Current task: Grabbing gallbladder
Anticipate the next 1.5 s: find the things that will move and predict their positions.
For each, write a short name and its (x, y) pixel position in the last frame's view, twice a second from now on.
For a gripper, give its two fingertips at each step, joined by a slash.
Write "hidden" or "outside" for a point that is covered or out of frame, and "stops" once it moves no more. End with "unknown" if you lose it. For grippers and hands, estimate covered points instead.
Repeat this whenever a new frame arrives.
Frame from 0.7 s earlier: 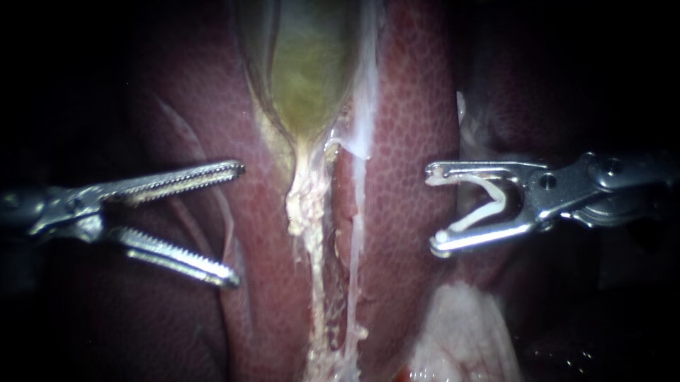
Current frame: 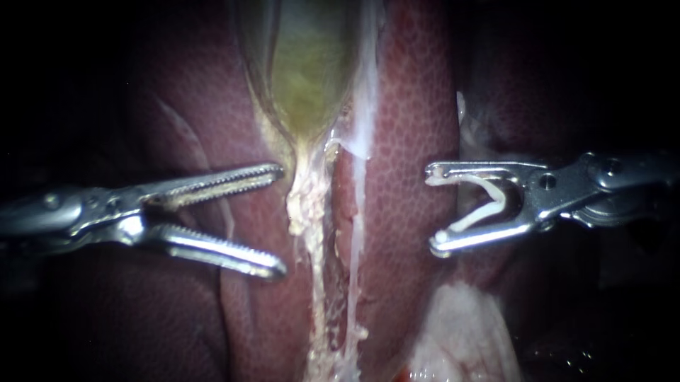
left gripper: (282, 170)/(285, 271) (302, 158)/(318, 239) (317, 178)/(322, 188) (303, 179)/(308, 189)

